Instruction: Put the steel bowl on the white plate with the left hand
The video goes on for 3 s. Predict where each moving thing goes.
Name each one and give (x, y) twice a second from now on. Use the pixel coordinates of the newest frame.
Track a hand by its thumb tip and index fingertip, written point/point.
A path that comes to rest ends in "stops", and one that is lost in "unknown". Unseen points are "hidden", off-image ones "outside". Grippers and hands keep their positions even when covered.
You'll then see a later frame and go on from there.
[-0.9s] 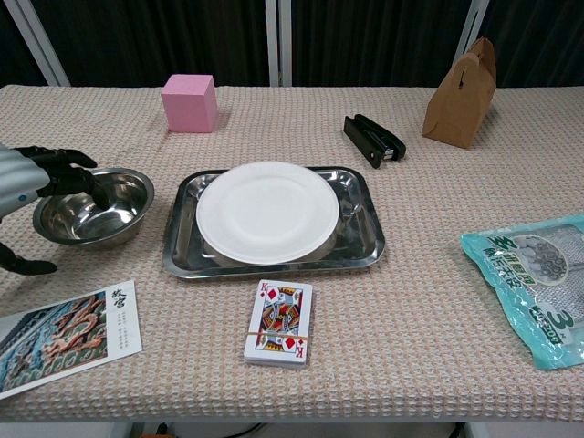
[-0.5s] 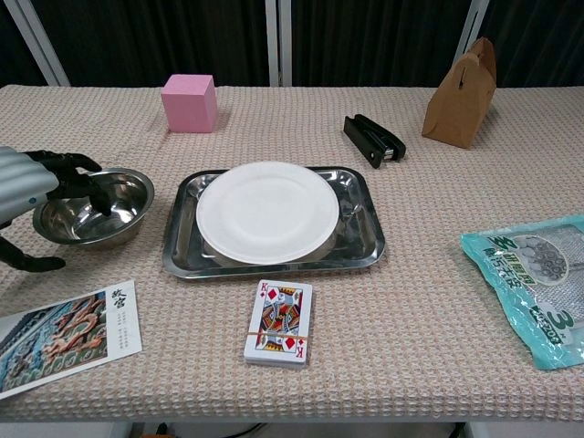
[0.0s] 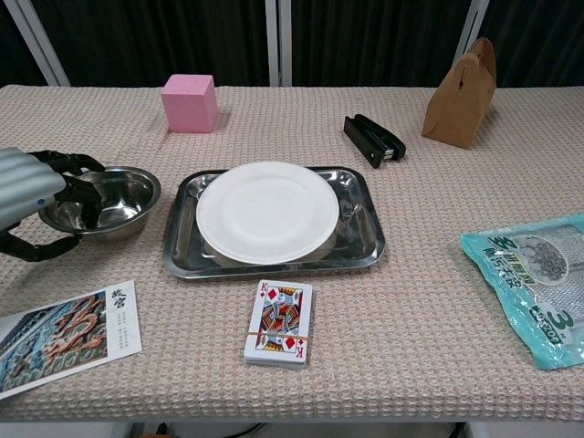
steel bowl: (100, 204) (89, 186) (121, 157) (194, 153) (248, 163) (272, 181) (284, 195)
left robot hand: (78, 239)/(89, 224) (80, 229)/(67, 210) (116, 206)/(91, 190) (187, 204)/(159, 189) (236, 211)/(213, 196) (245, 217)/(238, 203) (243, 218)/(264, 197)

